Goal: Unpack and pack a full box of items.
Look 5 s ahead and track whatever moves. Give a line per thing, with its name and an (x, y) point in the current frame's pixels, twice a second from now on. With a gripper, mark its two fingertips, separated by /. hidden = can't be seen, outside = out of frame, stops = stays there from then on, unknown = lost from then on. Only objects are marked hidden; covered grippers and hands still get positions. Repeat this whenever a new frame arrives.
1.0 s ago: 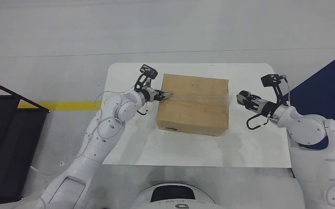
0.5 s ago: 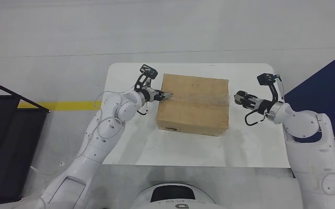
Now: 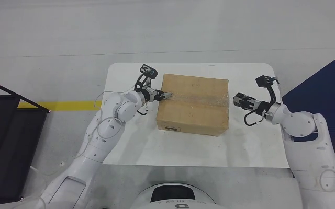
robot's left gripper: (150, 82)/(172, 94) (150, 82)/(172, 94) (144, 73)/(169, 83) (144, 82)/(167, 95) (144, 85)/(166, 99) stops
robot's right gripper: (232, 97)/(233, 97) (229, 99)/(230, 99) (228, 99)/(228, 99) (226, 98)/(226, 98) (227, 98)/(228, 98) (233, 96)/(243, 99) (238, 94)/(252, 85) (184, 102)/(187, 98) (177, 93)/(177, 93) (177, 99)/(177, 99) (189, 98)/(189, 98)

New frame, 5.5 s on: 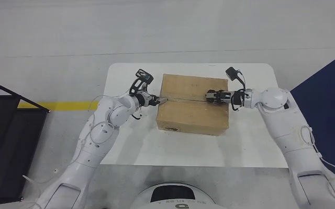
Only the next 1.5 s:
robot's left gripper: (146, 86)/(168, 100) (146, 86)/(168, 100) (146, 81)/(168, 94) (109, 74)/(131, 74)
robot's right gripper: (205, 97)/(205, 97) (218, 98)/(219, 98) (233, 98)/(233, 98) (251, 96)/(248, 97)

